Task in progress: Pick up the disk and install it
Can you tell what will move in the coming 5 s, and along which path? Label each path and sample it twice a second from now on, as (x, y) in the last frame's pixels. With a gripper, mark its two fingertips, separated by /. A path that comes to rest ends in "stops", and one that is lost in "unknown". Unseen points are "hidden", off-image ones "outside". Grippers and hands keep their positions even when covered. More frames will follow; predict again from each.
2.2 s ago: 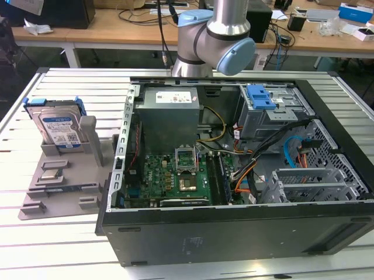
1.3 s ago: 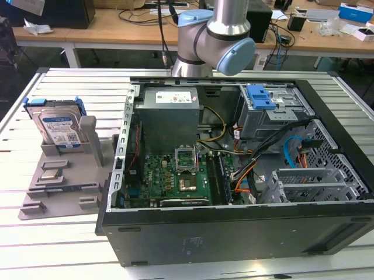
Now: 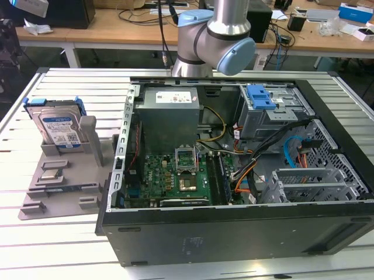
gripper: (19, 87)/(10, 102) (20, 87)/(11, 103) (21, 88)/(12, 103) (22, 88)/(12, 104) (26, 89)/(17, 104) (33, 89)/(25, 105) (43, 89)/(36, 104) (51, 88)/(44, 103) (54, 90)/(47, 104) stops

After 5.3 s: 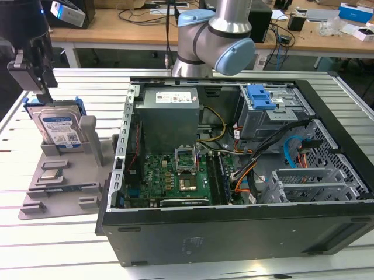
gripper: (51, 89)/(47, 102) (53, 90)/(49, 103) (55, 92)/(52, 106) (53, 92)/(49, 106) (48, 94)/(45, 108) (46, 99)/(44, 112) (46, 103)/(44, 117) (48, 107)/(46, 121) stops

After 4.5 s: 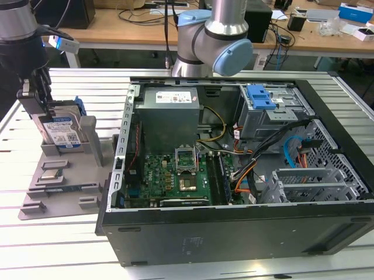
gripper: (49, 109)/(47, 123) (49, 110)/(47, 123) (49, 112)/(48, 121) (49, 112)/(48, 121) (49, 112)/(48, 121) (48, 110)/(47, 119) (47, 107)/(46, 115) (46, 103)/(45, 112) (46, 103)/(44, 112) (46, 102)/(44, 113) (46, 106)/(45, 117)

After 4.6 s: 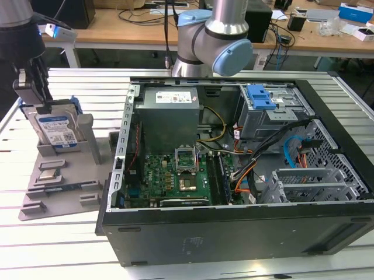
gripper: (46, 103)/(45, 114) (46, 107)/(44, 119) (42, 111)/(40, 122) (43, 113)/(41, 124) (44, 113)/(42, 125) (44, 115)/(42, 124) (44, 115)/(42, 124) (44, 115)/(42, 124) (43, 114)/(42, 122) (41, 109)/(40, 118) (40, 106)/(39, 115)

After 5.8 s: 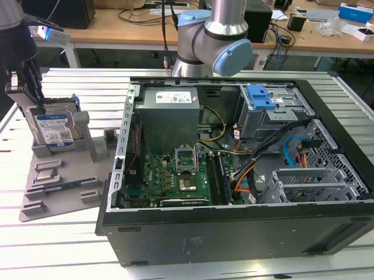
hard disk in blue caddy: (53, 123) (51, 123) (50, 123) (49, 123) (49, 123) (49, 122) (49, 120) (47, 118) (46, 116) (42, 113) (38, 109)
gripper: (40, 106)/(39, 115) (40, 105)/(39, 117) (42, 109)/(41, 120) (40, 110)/(40, 121) (40, 110)/(39, 121) (40, 112)/(40, 120) (40, 112)/(40, 120) (40, 112)/(40, 120) (38, 107)/(37, 115) (35, 100)/(34, 109) (32, 94)/(31, 103)

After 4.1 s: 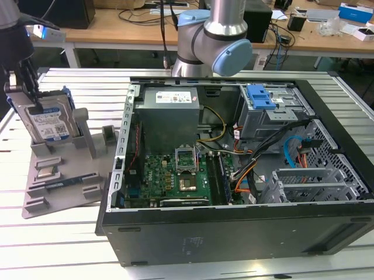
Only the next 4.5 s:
hard disk in blue caddy: (46, 116) (41, 112) (37, 109) (34, 104) (32, 97) (25, 83) (19, 72) (12, 55) (7, 42) (6, 35)
gripper: (37, 106)/(37, 114) (34, 99)/(33, 107) (32, 93)/(31, 101) (29, 86)/(28, 94) (27, 77)/(26, 85) (20, 63)/(19, 71) (13, 47)/(11, 54) (5, 29)/(2, 37) outside outside

